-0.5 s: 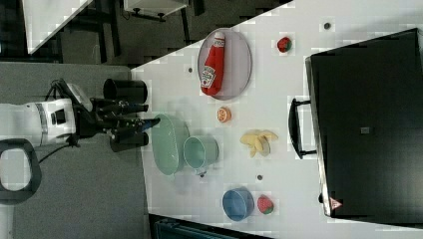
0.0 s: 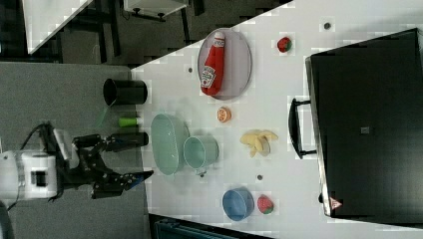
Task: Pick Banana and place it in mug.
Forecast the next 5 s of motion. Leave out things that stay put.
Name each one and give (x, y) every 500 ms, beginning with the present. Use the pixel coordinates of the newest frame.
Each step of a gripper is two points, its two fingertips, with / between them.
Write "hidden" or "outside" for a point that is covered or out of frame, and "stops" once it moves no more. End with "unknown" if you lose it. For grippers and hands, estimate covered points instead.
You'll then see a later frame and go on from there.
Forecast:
yellow peeled toy banana: (258, 142) (258, 142) (258, 142) (258, 142) (257, 140) (253, 134) (250, 128) (214, 132) (175, 137) (160, 142) (165, 147)
black robot gripper: (141, 141)/(153, 172) (181, 143)/(191, 163) (221, 146)/(228, 154) (247, 142)/(254, 144) (257, 136)/(265, 137) (256, 134)/(262, 135) (255, 132)/(259, 133) (219, 137)/(224, 139) (181, 144)/(186, 145) (165, 150)/(170, 151) (169, 155)/(174, 156)

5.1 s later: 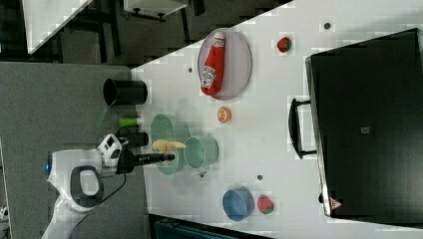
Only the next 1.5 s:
yellow peeled toy banana: (167, 148) (178, 149) (190, 150) (200, 151)

